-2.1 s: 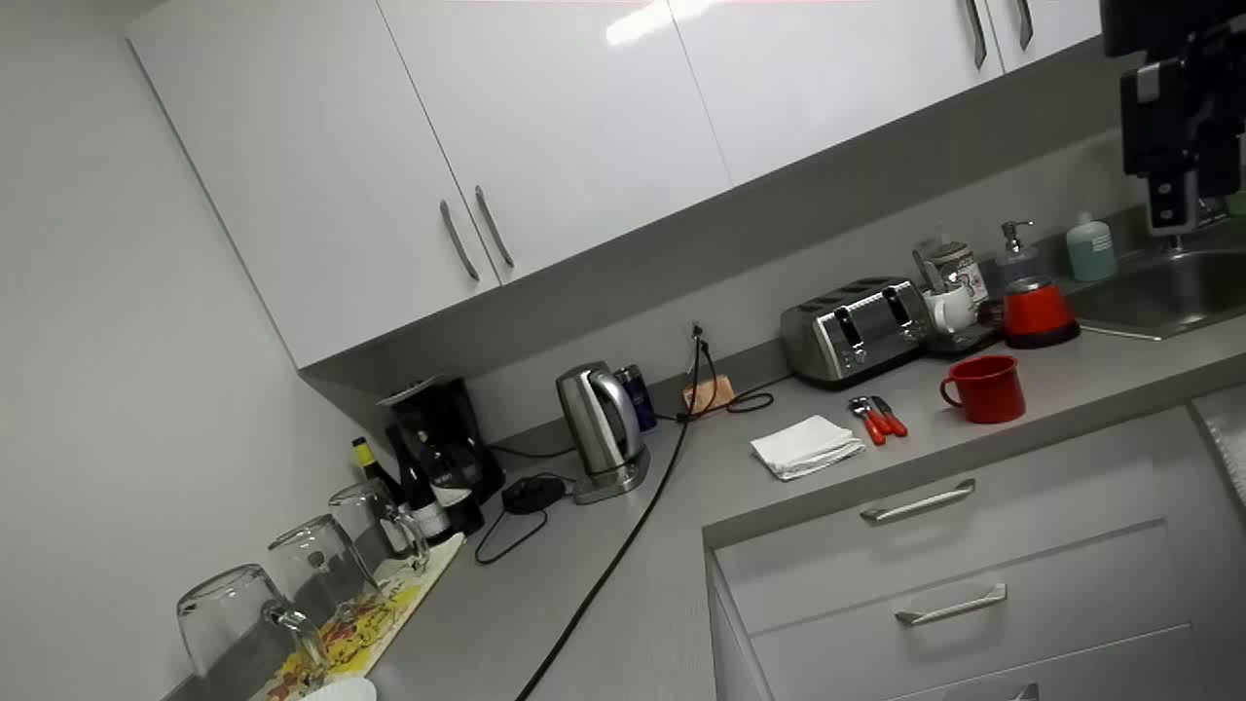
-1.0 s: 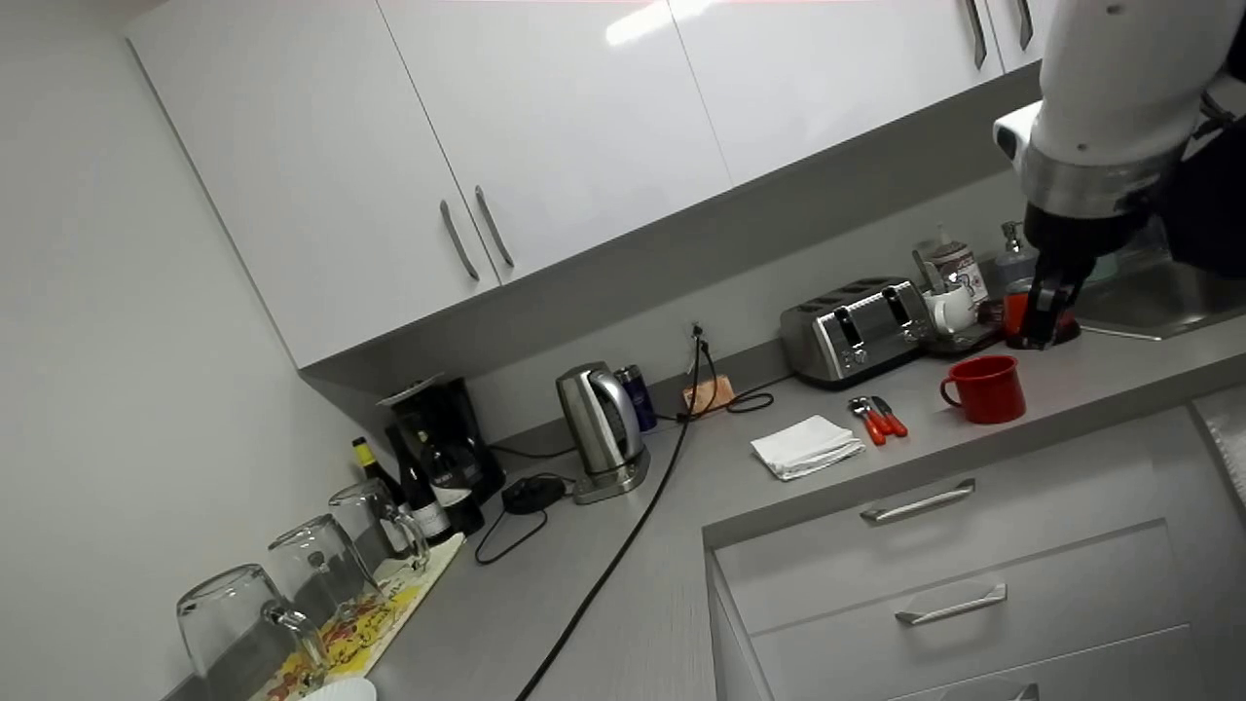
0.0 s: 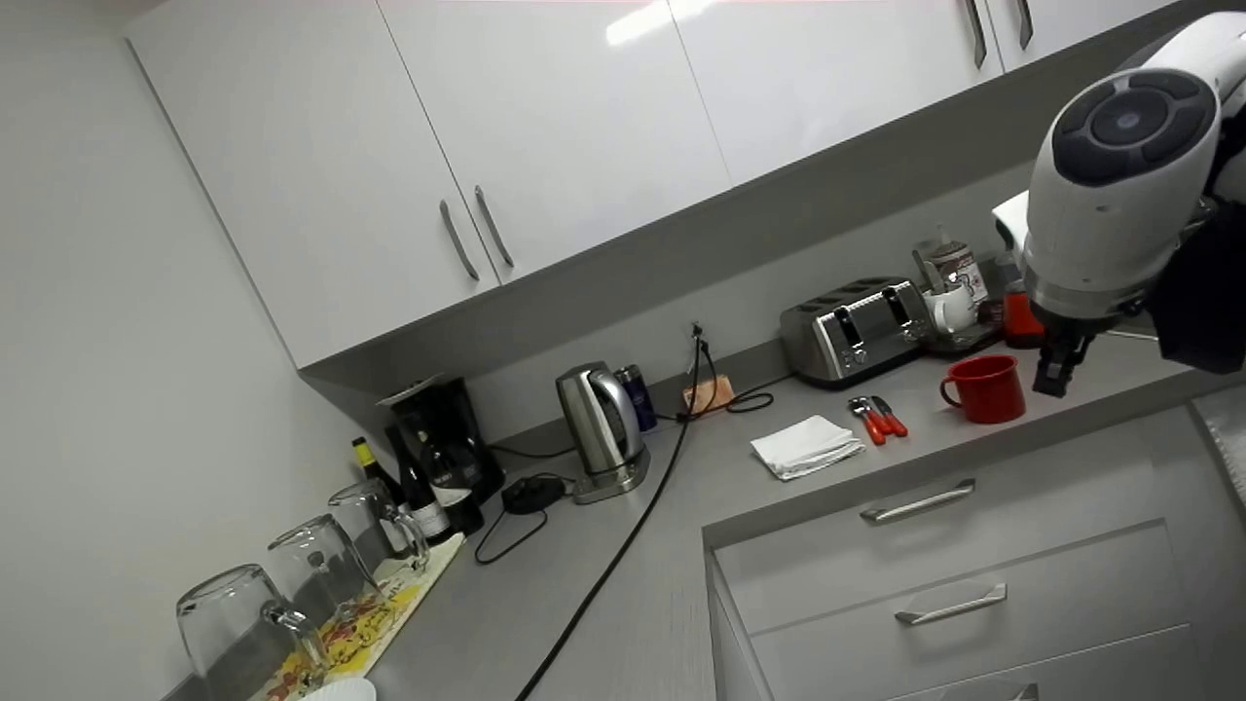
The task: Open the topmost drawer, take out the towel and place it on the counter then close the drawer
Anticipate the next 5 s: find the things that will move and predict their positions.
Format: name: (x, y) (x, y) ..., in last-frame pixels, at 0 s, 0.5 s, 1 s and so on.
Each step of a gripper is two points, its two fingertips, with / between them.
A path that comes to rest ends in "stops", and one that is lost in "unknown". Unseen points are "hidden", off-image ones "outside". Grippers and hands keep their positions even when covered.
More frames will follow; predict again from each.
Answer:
gripper: (1074, 314)/(1047, 383) (1056, 378)/(1049, 450) (996, 442)/(1016, 510) (970, 445)/(993, 509) (963, 457)/(987, 520) (953, 486)/(974, 547) (934, 499)/(948, 558) (923, 498)/(932, 553) (919, 493)/(925, 546) (917, 487)/(920, 533) (918, 492)/(919, 508)

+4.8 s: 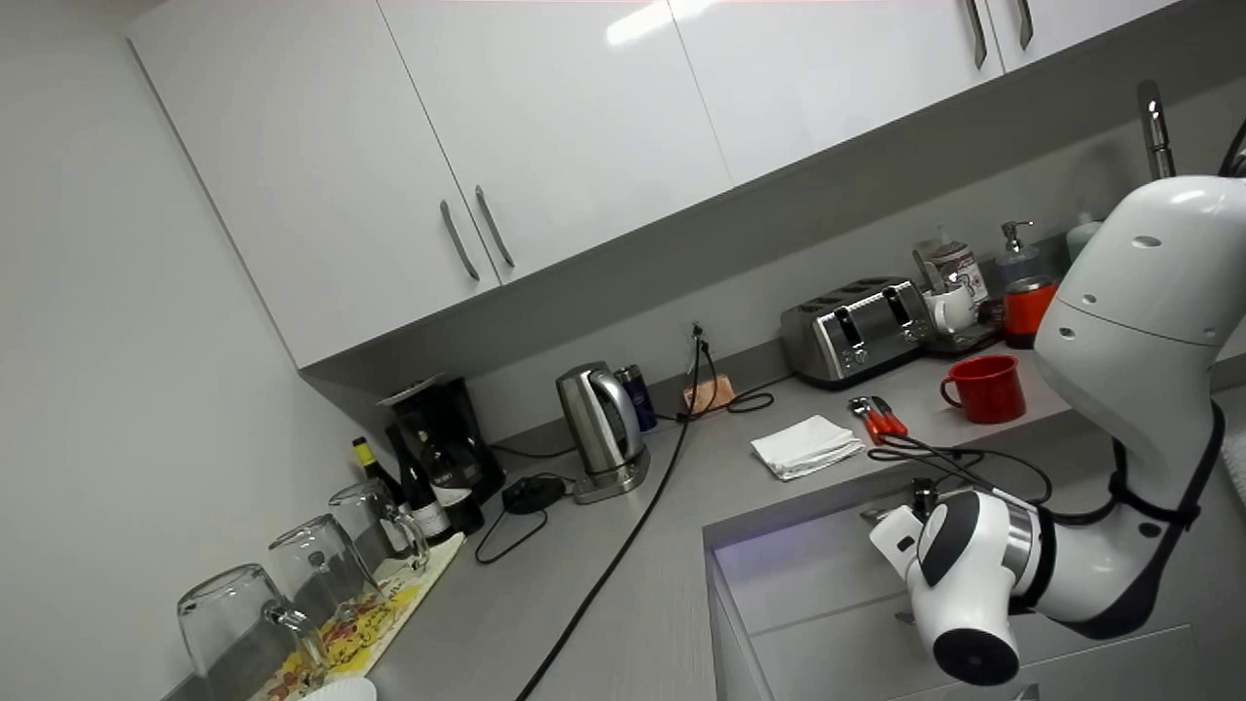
grey drawer with metal handle: (942, 528) (942, 528) (942, 528) (942, 528) (947, 535) (966, 561) (983, 580) stops
white towel with red stripes: hidden hidden hidden hidden hidden (1032, 504) (1079, 534) stops
gripper: (918, 492)/(920, 520) (919, 492)/(919, 497) (918, 492)/(918, 497) (917, 495)/(917, 500) (924, 506)/(925, 511) (945, 550)/(946, 556) (968, 623)/(970, 630) (969, 623)/(977, 653) (985, 614)/outside (964, 550)/(995, 646) (953, 470)/(963, 540)

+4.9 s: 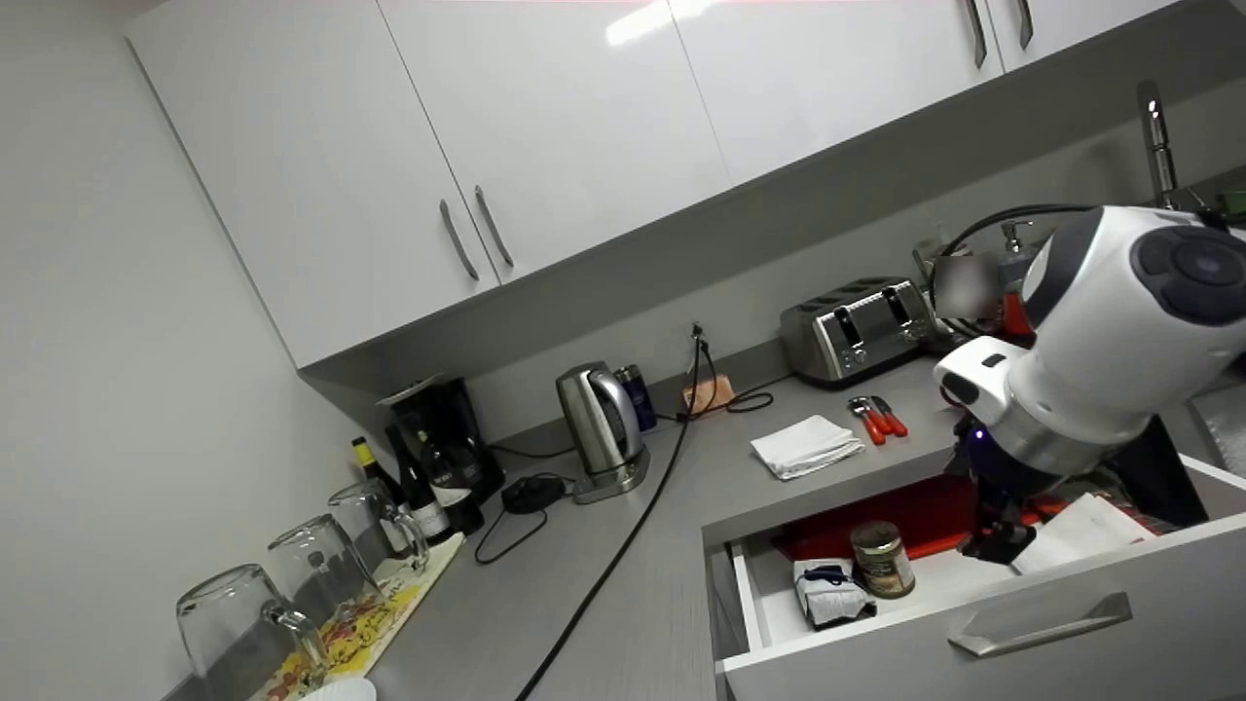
gripper: (950, 476)/(962, 549) (983, 447)/(976, 504) (1042, 453)/(1025, 507) (1075, 469)/(1055, 522) (1053, 492)/(1036, 547) (1040, 509)/(1023, 566) (1043, 520)/(1026, 576) (1053, 515)/(1033, 570) (1071, 511)/(1048, 564) (1047, 509)/(1023, 560) (1035, 518)/(1012, 570)

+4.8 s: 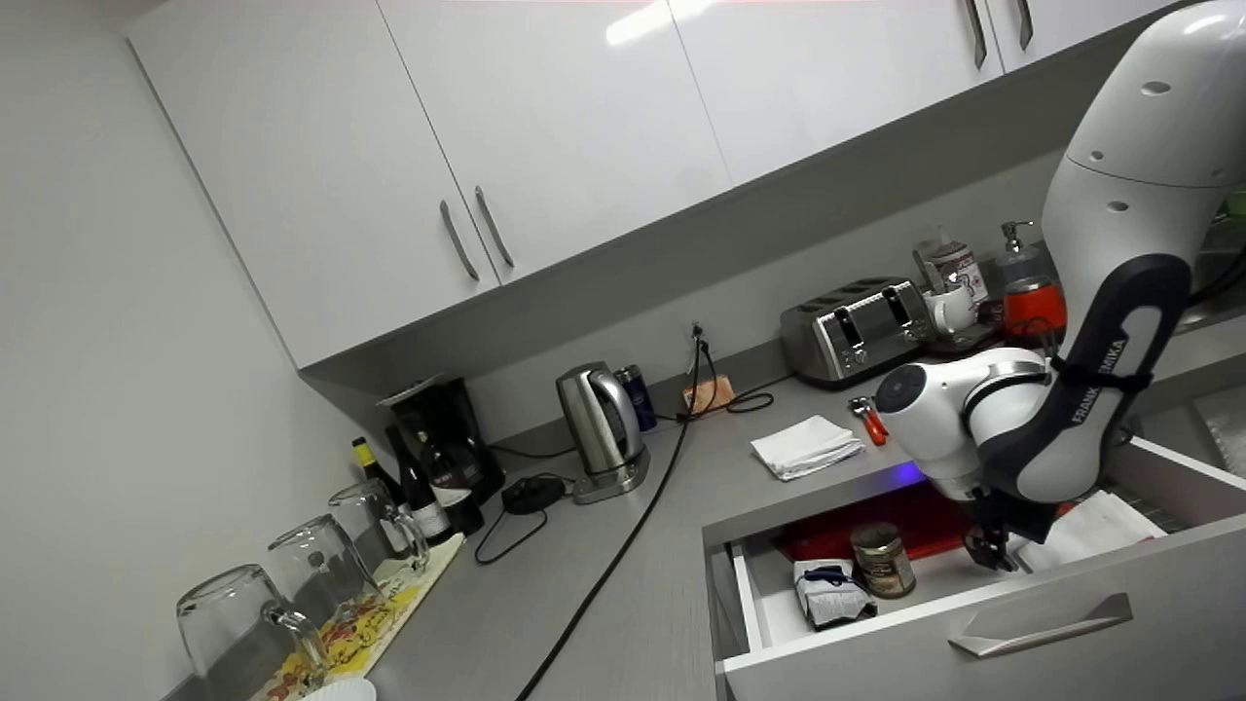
white towel with red stripes: (1090, 534) (1090, 534) (1092, 533) (1096, 533) (1100, 532) (1102, 532) (1102, 533) (1090, 535) (1055, 543) (1025, 541) (996, 519)
gripper: (1035, 512)/(1012, 563) (1040, 524)/(1016, 576) (1048, 521)/(1023, 572) (1050, 522)/(1026, 573) (1071, 520)/(1042, 570) (1075, 528)/(1054, 561) (1069, 542)/(1063, 552) (1058, 540)/(1052, 549) (1012, 529)/(1006, 538) (982, 511)/(976, 519) (952, 477)/(946, 486)

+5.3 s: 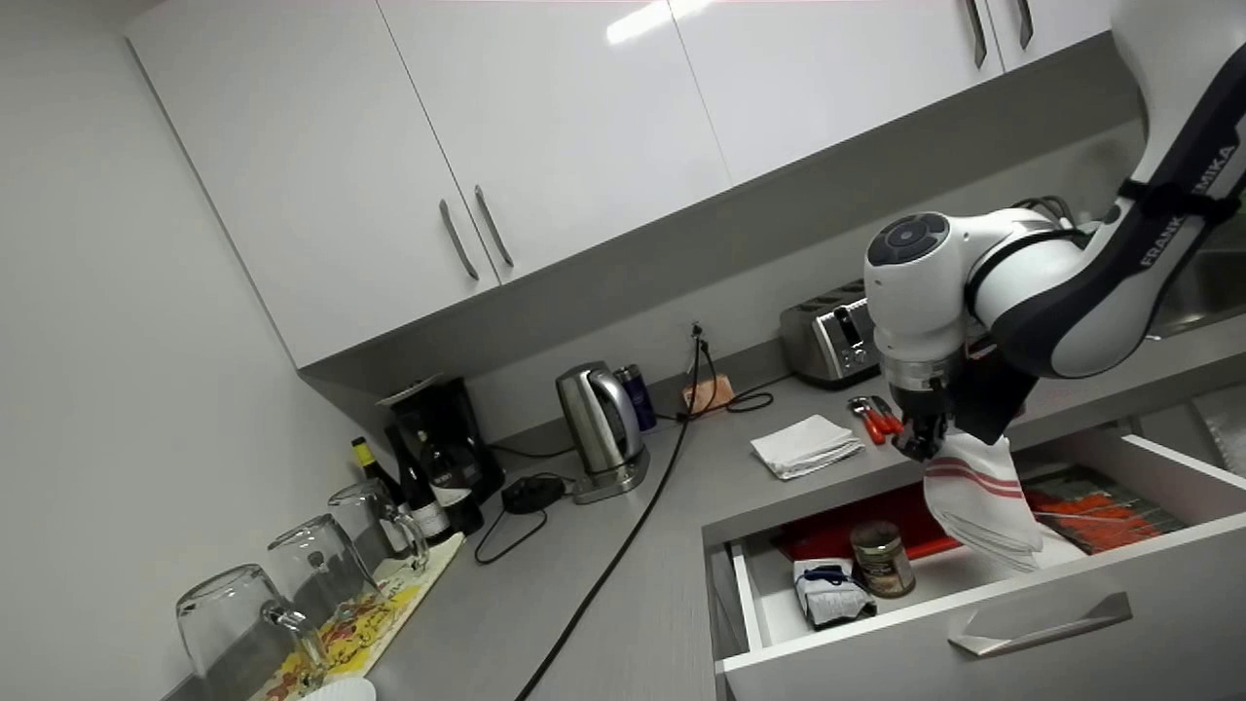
white towel with red stripes: (977, 497) (943, 433) (903, 360) (879, 335) (869, 356) (873, 383) (878, 411) (878, 411) (878, 411) (878, 411) hidden
gripper: (936, 449)/(930, 457) (904, 383)/(897, 391) (869, 308)/(862, 316) (854, 291)/(848, 298) (840, 319)/(834, 327) (847, 342)/(841, 351) (856, 323)/(834, 356) (821, 306)/(793, 347) (789, 326)/(763, 366) (767, 376)/(749, 422) (769, 442)/(769, 500)

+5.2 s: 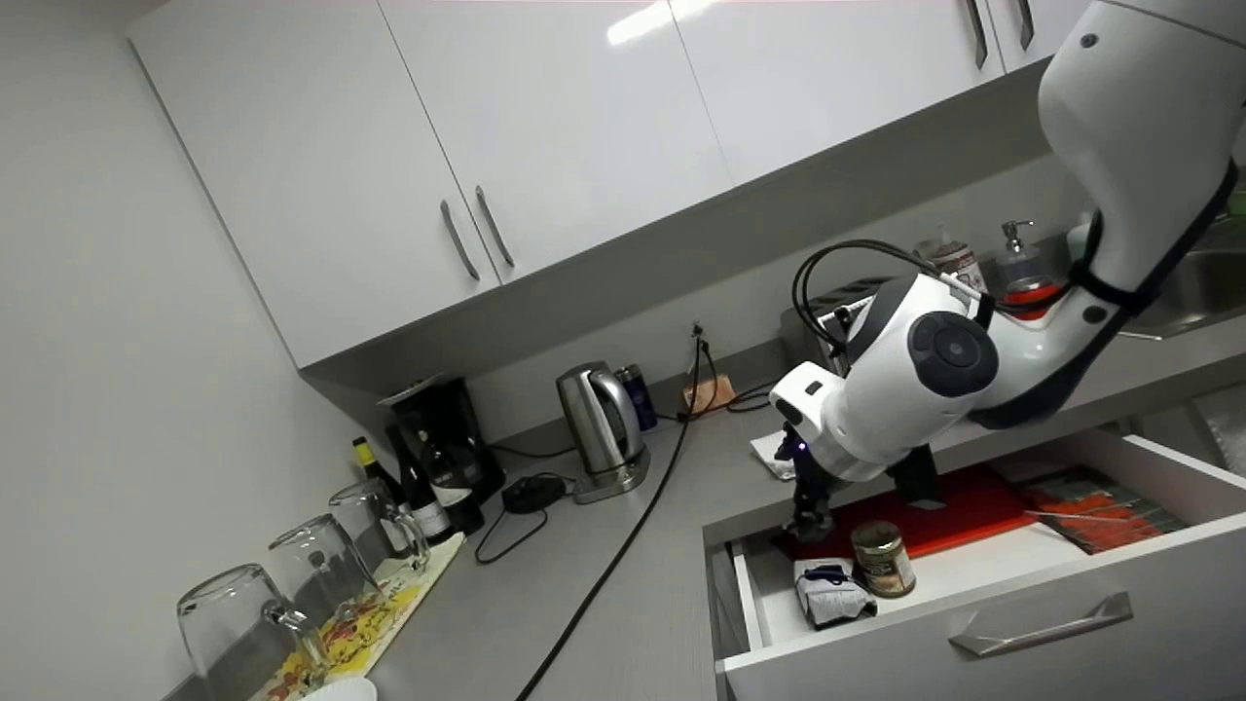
grey drawer with metal handle: (987, 584) (987, 584) (987, 584) (987, 584) (987, 584) (987, 584) (981, 578) (972, 566) (963, 551) (955, 543) (952, 539)
gripper: (780, 463)/(788, 526) (830, 521)/(864, 605) (986, 614)/outside (1014, 594)/(1069, 694) (1033, 604)/outside (1037, 616)/outside (1029, 606)/(1052, 696) (988, 542)/(988, 614) (961, 496)/(954, 558) (952, 480)/(931, 538) (960, 465)/(934, 516)

